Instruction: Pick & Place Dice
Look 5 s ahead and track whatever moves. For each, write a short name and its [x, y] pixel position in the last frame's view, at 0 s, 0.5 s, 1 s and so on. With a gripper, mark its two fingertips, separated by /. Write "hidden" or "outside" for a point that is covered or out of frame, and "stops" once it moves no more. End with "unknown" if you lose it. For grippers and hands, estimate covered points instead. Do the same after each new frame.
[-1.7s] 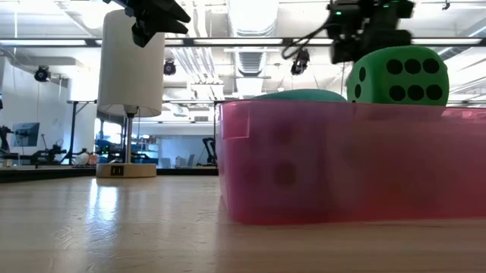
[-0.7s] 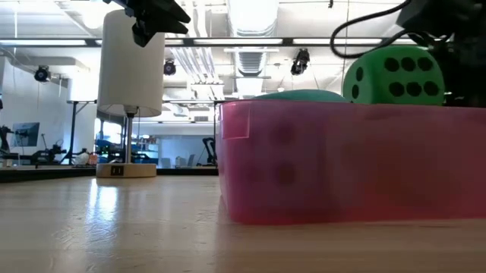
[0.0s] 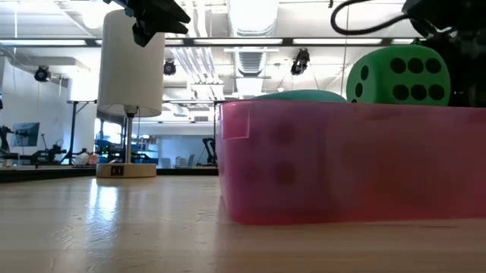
robot's right gripper: [481, 135]/[467, 144] [467, 111]/[455, 121] [473, 75]/[461, 87] [411, 41]/[406, 49] [349, 37]/[350, 42] [290, 64]/[292, 69] [263, 93]/[266, 96] [254, 119]/[256, 122] [261, 133]/[266, 137] [266, 137]/[273, 140] [263, 166]/[271, 167]

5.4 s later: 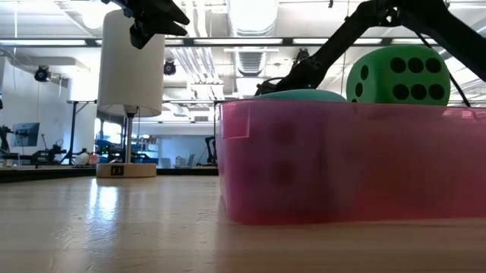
small dark red die: hidden hidden hidden hidden hidden [253, 78] [264, 87] hidden hidden hidden hidden
robot's right gripper: [260, 173]/[267, 174] [261, 173]/[266, 174] [264, 175]/[266, 175] [265, 158]/[267, 158] [254, 103]/[255, 104] [252, 74]/[251, 77] [269, 85]/[266, 88] [266, 97]/[263, 100] [255, 107]/[251, 110] [254, 103]/[245, 107] [252, 115]/[240, 120]

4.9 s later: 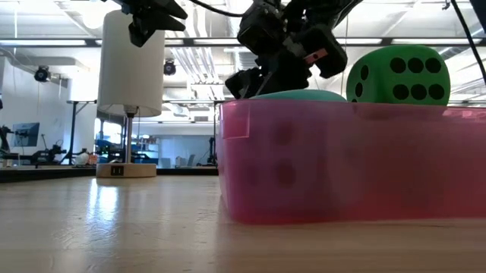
robot's left gripper: [185, 30]/[187, 19] [185, 30]/[187, 19] [185, 29]/[187, 18] [176, 11]/outside [172, 18]/[171, 7] stops
robot's right gripper: [253, 107]/[240, 112] [253, 117]/[239, 123] [234, 77]/[227, 81] [256, 30]/[254, 32] [311, 6]/[309, 8] [388, 30]/[388, 31] [434, 45]/[434, 45] [482, 83]/[482, 83] outside outside outside

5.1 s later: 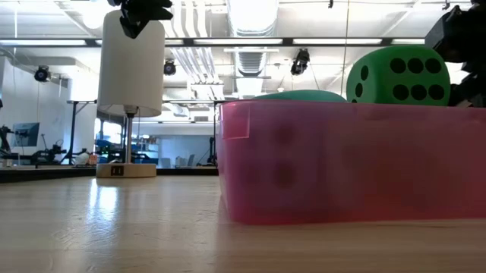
translucent pink plastic bin: [366, 162] [361, 162] [361, 162] [352, 162] [307, 162] [263, 162] [258, 162] [254, 162] stops
large green foam die: [399, 88] [396, 87] [396, 87] [388, 85] [354, 80] [320, 74] stops
large teal foam die: [299, 150] [292, 151] [292, 151] [282, 151] [232, 152] [182, 152] [177, 152] [171, 152] stops
robot's right gripper: outside [480, 122]/[480, 122] outside outside outside [417, 162]/[417, 162] [408, 109]/[408, 109] [400, 41]/[400, 41] outside [378, 51]/[378, 51] [377, 93]/[377, 94]

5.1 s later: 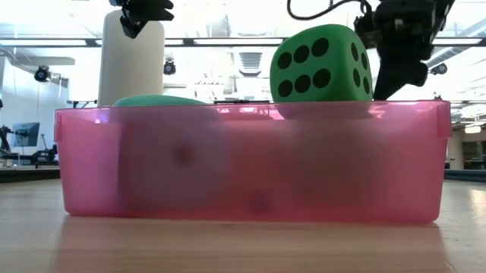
robot's right gripper: [376, 99]/[377, 101] [381, 146]/[387, 148] [374, 169]/[380, 170] [376, 180]/[382, 181] [379, 187]/[382, 186] [378, 185]/[379, 185] [362, 142]/[364, 144] [315, 60]/[317, 63] outside/[284, 1] outside outside

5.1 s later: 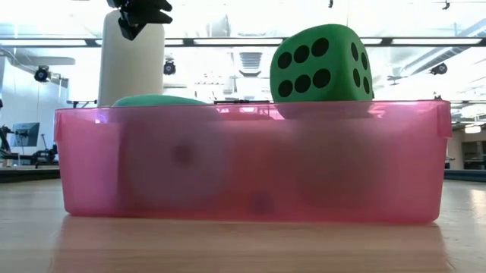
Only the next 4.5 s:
small gold die: hidden hidden hidden hidden [234, 15] [245, 24] [257, 32] [266, 38] [267, 40] [264, 44]
robot's right gripper: outside outside outside outside [233, 1]/[224, 20] [239, 22]/[232, 40] [262, 23]/[256, 41] [269, 28]/[262, 45] [269, 28]/[261, 46] [265, 38]/[257, 52]

